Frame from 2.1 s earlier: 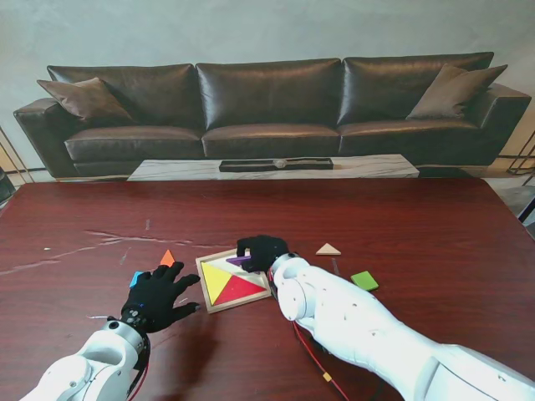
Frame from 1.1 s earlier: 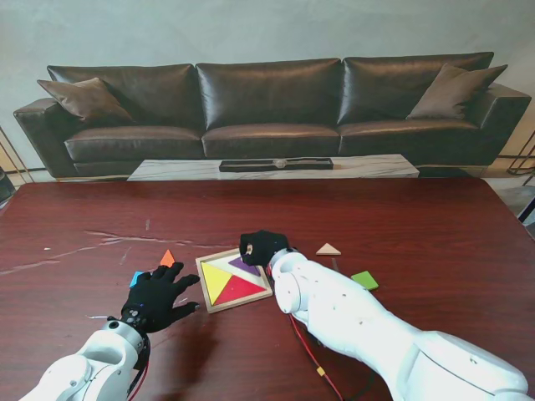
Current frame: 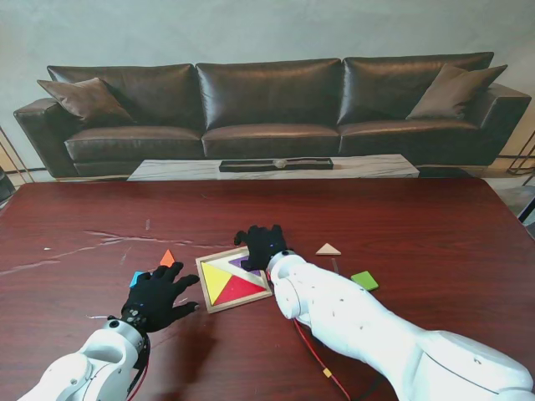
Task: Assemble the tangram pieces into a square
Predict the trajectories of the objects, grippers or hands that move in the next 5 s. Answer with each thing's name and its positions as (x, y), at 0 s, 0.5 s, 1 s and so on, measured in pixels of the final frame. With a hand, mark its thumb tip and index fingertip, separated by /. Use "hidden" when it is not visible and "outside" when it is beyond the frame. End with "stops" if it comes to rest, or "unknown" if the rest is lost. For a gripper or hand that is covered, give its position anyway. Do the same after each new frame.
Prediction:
right robot hand: (242, 265)/(236, 243) (245, 267)/(238, 244) (243, 268)/(235, 244) (243, 266)/(234, 242) (242, 264)/(232, 241) (240, 266)/(232, 242) (243, 266)/(234, 242) (243, 265)/(235, 241) (245, 262)/(236, 239) (250, 257)/(242, 233) (257, 256)/(251, 231)

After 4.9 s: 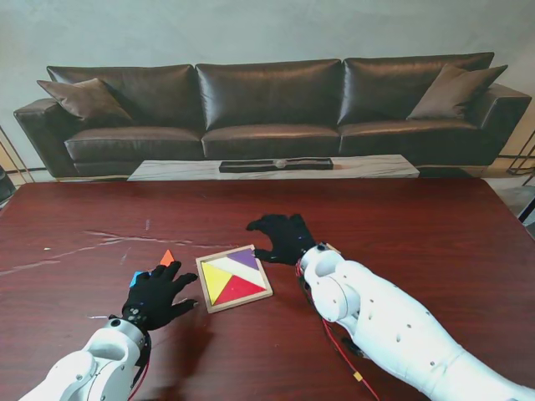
left robot hand: (198, 303)/(197, 277) (193, 292)/(189, 263) (186, 280)/(176, 252) (184, 268)/(166, 243) (183, 264)/(163, 245) (186, 267)/(170, 253) (186, 271)/(170, 256) (183, 272)/(172, 256) (178, 271)/(174, 255) stops
right robot hand: (253, 253)/(247, 228) (274, 269)/(269, 243) (296, 284)/(293, 255) (307, 290)/(305, 261) (307, 292)/(306, 266) (309, 293)/(308, 268) (310, 295)/(308, 269) stops

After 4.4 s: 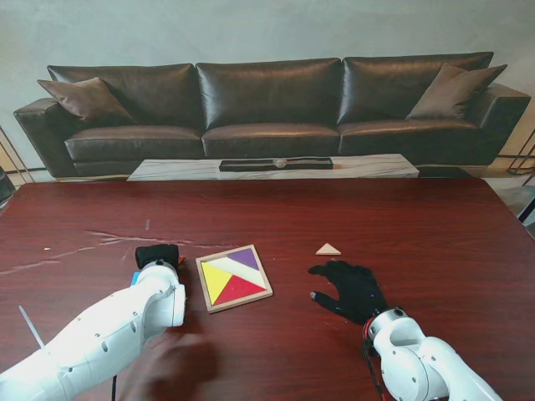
orange parallelogram piece: (171, 265) (172, 265) (173, 264) (174, 264) (174, 264) (174, 265) (174, 266) (179, 251) (208, 249) (219, 256) (224, 259)
left robot hand: (178, 270)/(176, 255) (178, 270)/(177, 254) (177, 269)/(178, 254) (177, 269)/(178, 254) (178, 269)/(179, 254) (178, 270)/(181, 255) (179, 274)/(183, 260) (184, 261)/(191, 247) (207, 257)/(215, 246) (218, 263)/(225, 253) (224, 267)/(231, 256)

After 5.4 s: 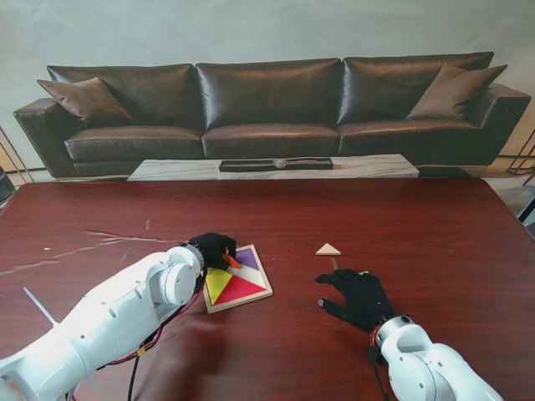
left robot hand: (228, 268)/(233, 256) (230, 269)/(231, 257) (232, 271)/(229, 258) (232, 269)/(229, 257) (233, 269)/(230, 256) (233, 266)/(227, 255) (228, 263)/(225, 253) stops

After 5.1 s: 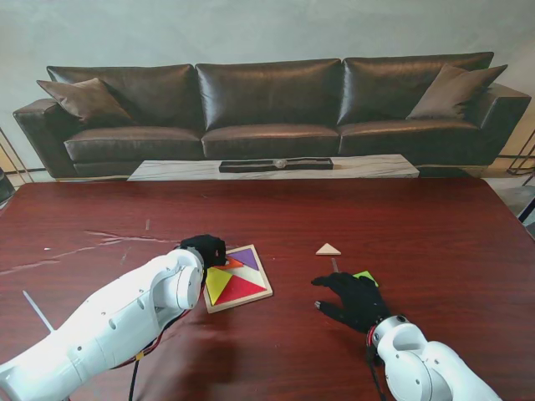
left robot hand: (227, 263)/(222, 254) (232, 264)/(227, 247) (237, 266)/(231, 240) (238, 267)/(232, 241) (237, 267)/(233, 242) (235, 266)/(232, 242) (243, 266)/(237, 243) (243, 265)/(238, 243) (237, 264)/(236, 243) (237, 263)/(235, 243) (235, 251)/(230, 228)

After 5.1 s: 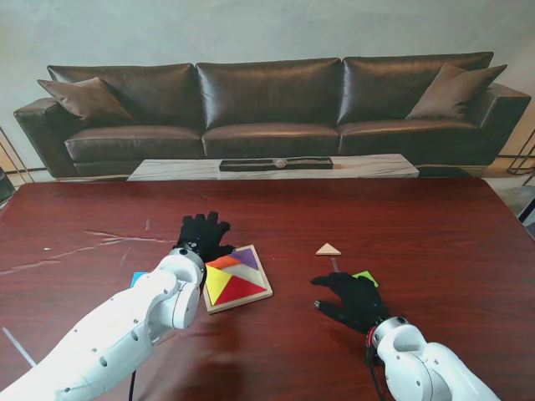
left robot hand: (235, 249)/(229, 226) (206, 261)/(199, 237) (190, 269)/(182, 245) (172, 277)/(163, 253) (157, 281)/(152, 258) (151, 283)/(148, 261) (149, 283)/(149, 265) (147, 284)/(150, 269) (148, 283)/(150, 269) (149, 282)/(149, 266) (151, 281)/(149, 264)

